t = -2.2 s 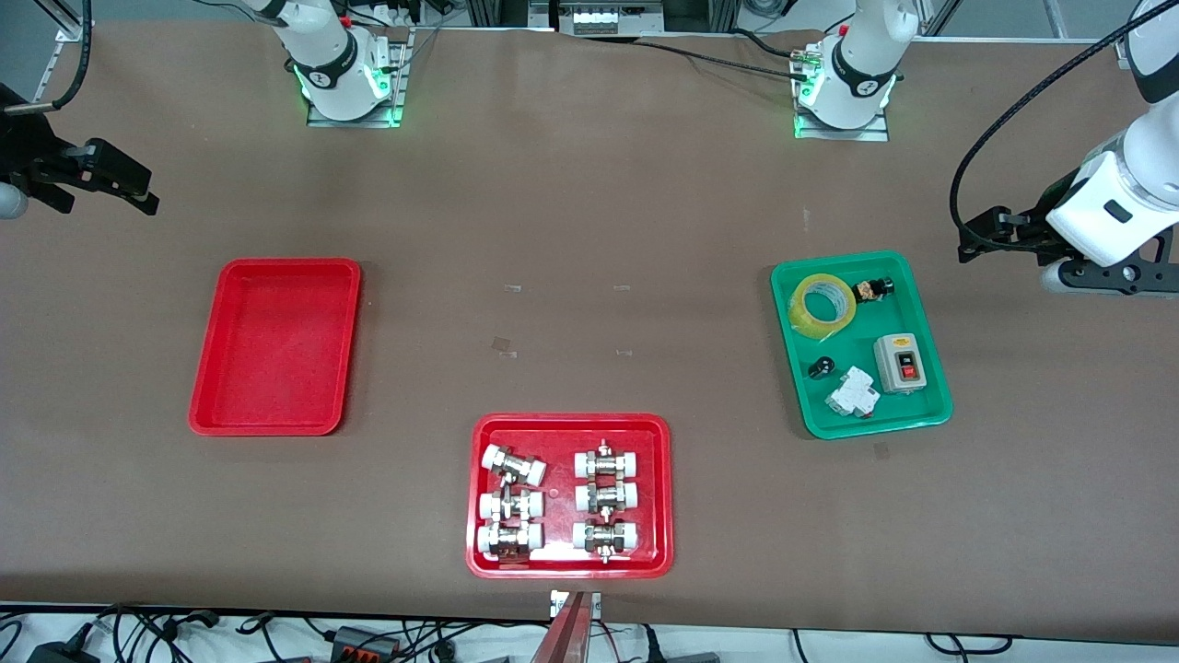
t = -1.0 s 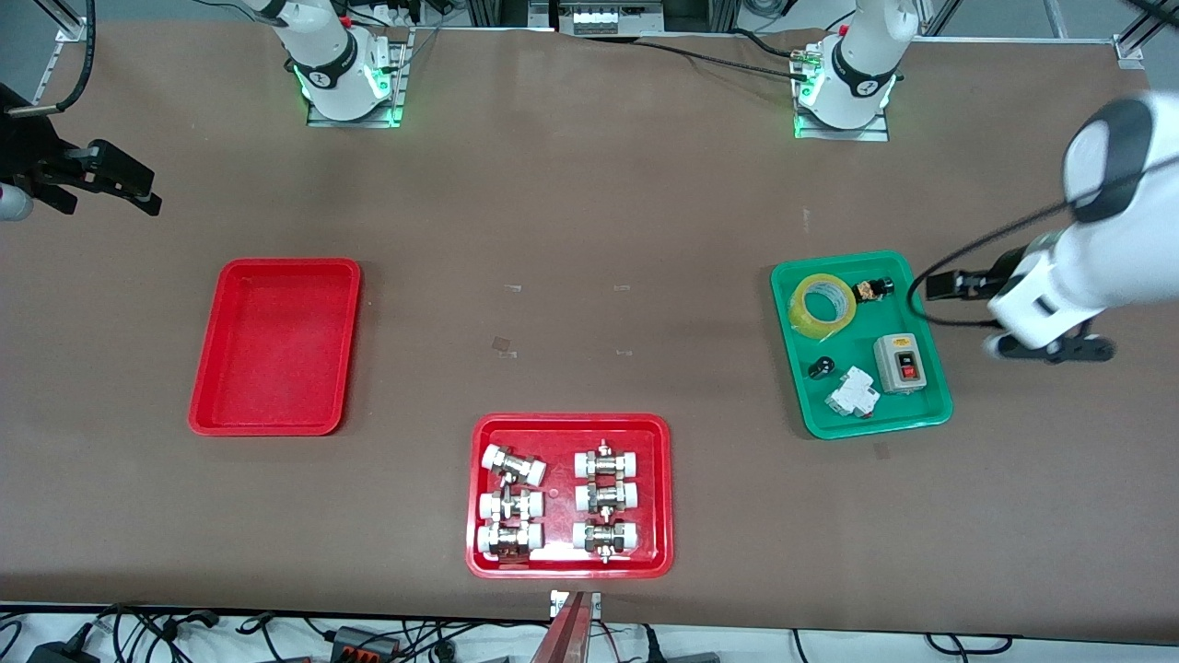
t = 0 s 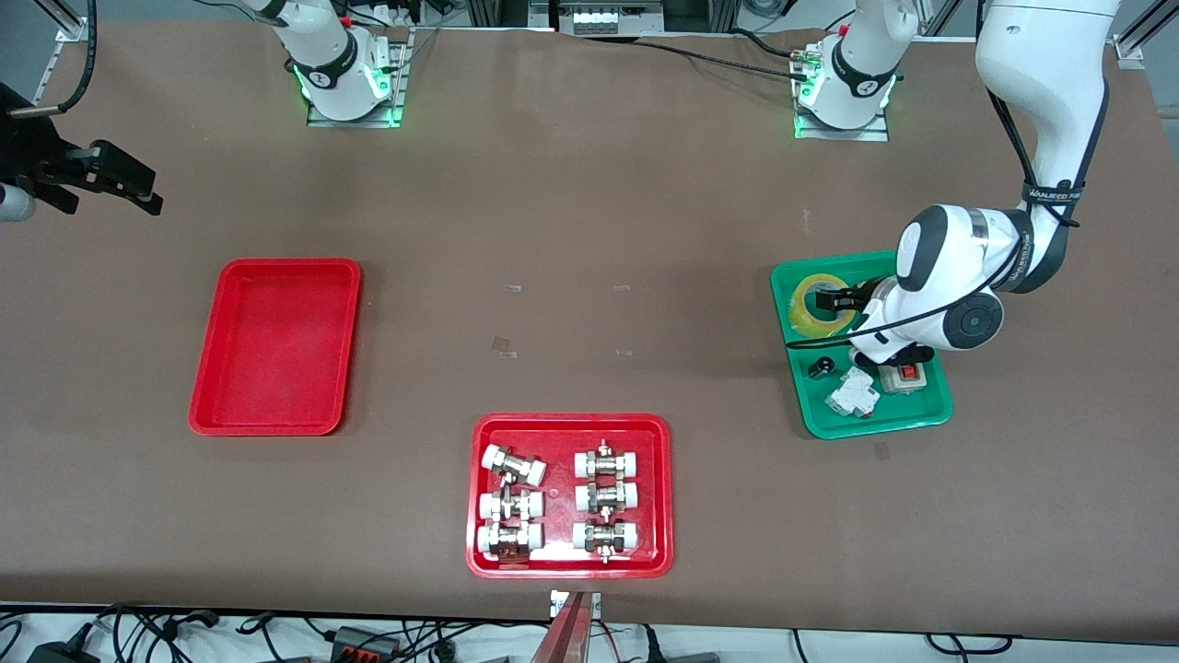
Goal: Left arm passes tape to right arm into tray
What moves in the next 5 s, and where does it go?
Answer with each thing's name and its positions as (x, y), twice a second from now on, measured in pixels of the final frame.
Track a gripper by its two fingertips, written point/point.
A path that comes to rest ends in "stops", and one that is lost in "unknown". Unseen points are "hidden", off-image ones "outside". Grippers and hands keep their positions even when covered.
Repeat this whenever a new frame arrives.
yellow tape roll: (822, 306) (822, 306) (823, 306) (825, 306) (827, 306) (854, 300) (753, 308) (635, 334) (532, 365) (519, 362) (499, 343)
robot's left gripper: (822, 296)/(870, 292) (820, 295)/(867, 290) (819, 294)/(862, 289) (831, 293)/(848, 291) (841, 297)/(852, 295) (881, 298)/(895, 297) (793, 285)/(806, 285) (620, 329)/(632, 326) (549, 349)/(559, 345) (534, 346)/(544, 342) (515, 328)/(525, 324)
robot's right gripper: (78, 207)/(156, 208) (78, 207)/(156, 208) (79, 207)/(157, 208) (79, 207)/(157, 208) (79, 207)/(157, 208) (79, 207)/(157, 209) (94, 215)/(169, 216) (171, 243)/(198, 222) (274, 300)/(289, 276) (356, 339)/(376, 309) (419, 363)/(442, 331)

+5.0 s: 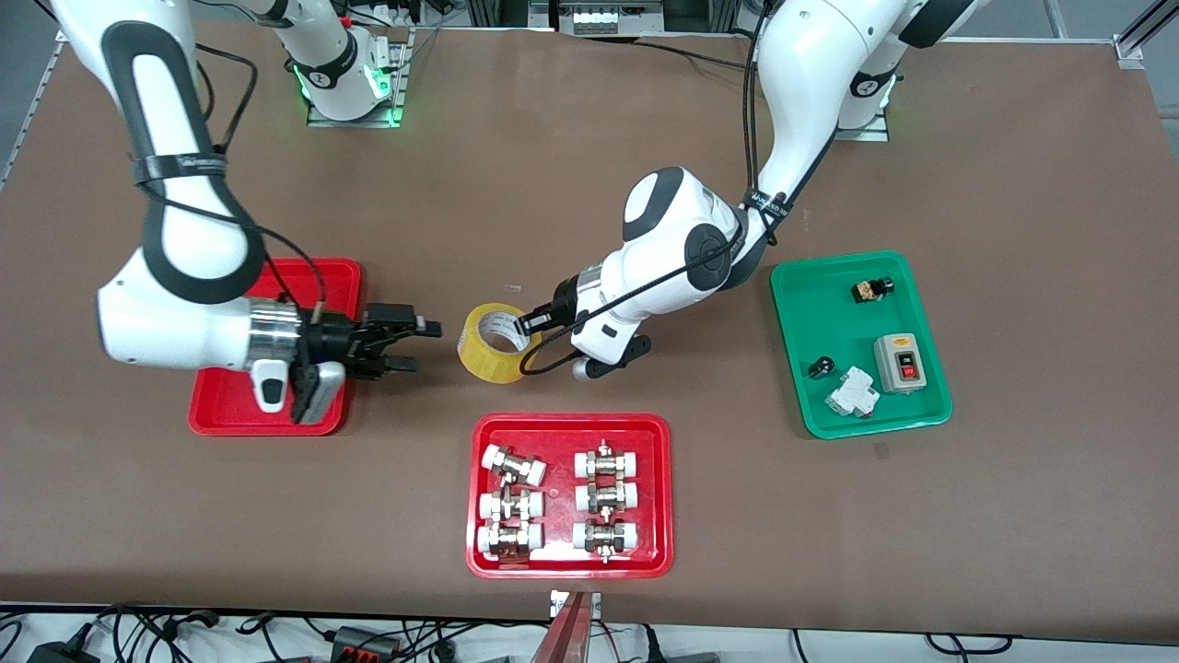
yellow tape roll: (499, 343) (499, 343) (499, 343) (498, 343) (487, 345) (420, 335) (352, 325) (289, 316) stops
robot's left gripper: (515, 328)/(525, 324) (515, 329)/(525, 324) (515, 329)/(525, 325) (512, 330)/(526, 325) (566, 368)/(609, 347) (737, 365)/(791, 349) (931, 325)/(994, 300) (908, 288)/(981, 275) (904, 255)/(975, 243) (900, 265)/(971, 255) (940, 270)/(1013, 268)
robot's right gripper: (417, 363)/(441, 331) (457, 365)/(485, 334) (474, 361)/(492, 341) (474, 361)/(491, 342) (467, 363)/(483, 344) (346, 351)/(359, 337) (277, 323)/(286, 310) (268, 332)/(282, 312) (233, 354)/(262, 321) (169, 320)/(221, 299) (116, 237)/(186, 230)

